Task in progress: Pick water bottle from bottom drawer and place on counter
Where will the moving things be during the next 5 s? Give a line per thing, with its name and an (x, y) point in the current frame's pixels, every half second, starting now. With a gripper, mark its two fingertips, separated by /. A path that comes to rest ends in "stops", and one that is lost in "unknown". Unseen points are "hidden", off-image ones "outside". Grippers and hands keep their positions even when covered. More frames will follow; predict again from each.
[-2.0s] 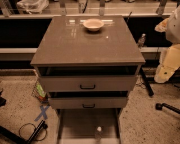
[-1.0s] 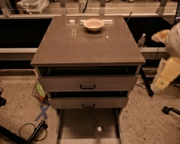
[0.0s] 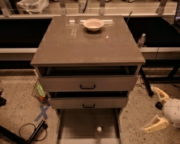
robot gripper: (152, 87)/(142, 129) (150, 91)/(139, 130) (139, 100)/(128, 134) (134, 104)/(124, 138) (128, 109)/(120, 141) (122, 112)/(115, 143) (115, 112)/(110, 142) (109, 114)/(104, 143) (104, 115)/(100, 143) (102, 115)/(99, 143) (100, 116)/(97, 143)

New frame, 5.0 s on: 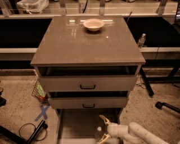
clear plastic water bottle: (98, 133) (98, 133) (98, 133) (97, 132) (97, 132) (97, 131) (97, 130) (100, 128) (103, 123) (106, 119) (108, 116)
robot gripper: (100, 116)/(97, 143) (97, 117)/(96, 141) (95, 119)/(93, 137) (93, 122)/(92, 132) (93, 124)/(92, 131) (93, 124)/(92, 131) (94, 122)/(93, 130) (97, 119)/(95, 127) (100, 113)/(98, 121) (102, 108)/(100, 116) (103, 105)/(101, 113)

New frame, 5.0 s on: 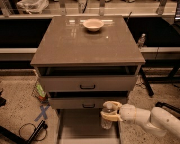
clear plastic water bottle: (108, 116) (115, 106) (120, 90) (121, 71) (122, 51) (118, 36) (114, 27) (115, 28) (117, 32) (117, 35) (117, 35)
robot gripper: (103, 105)/(101, 113) (111, 94)/(109, 102) (117, 76)/(114, 84) (120, 56)/(116, 64) (120, 34)/(116, 43) (117, 20)/(111, 28) (112, 12)/(107, 20) (113, 13)/(108, 20) (116, 18)/(111, 24) (116, 21)/(111, 27) (116, 21)/(111, 26)

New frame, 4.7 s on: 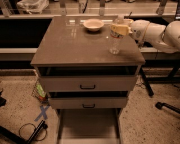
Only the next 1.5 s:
robot gripper: (116, 21)/(111, 27) (116, 21)/(111, 26) (120, 20)/(111, 29) (124, 19)/(110, 33)

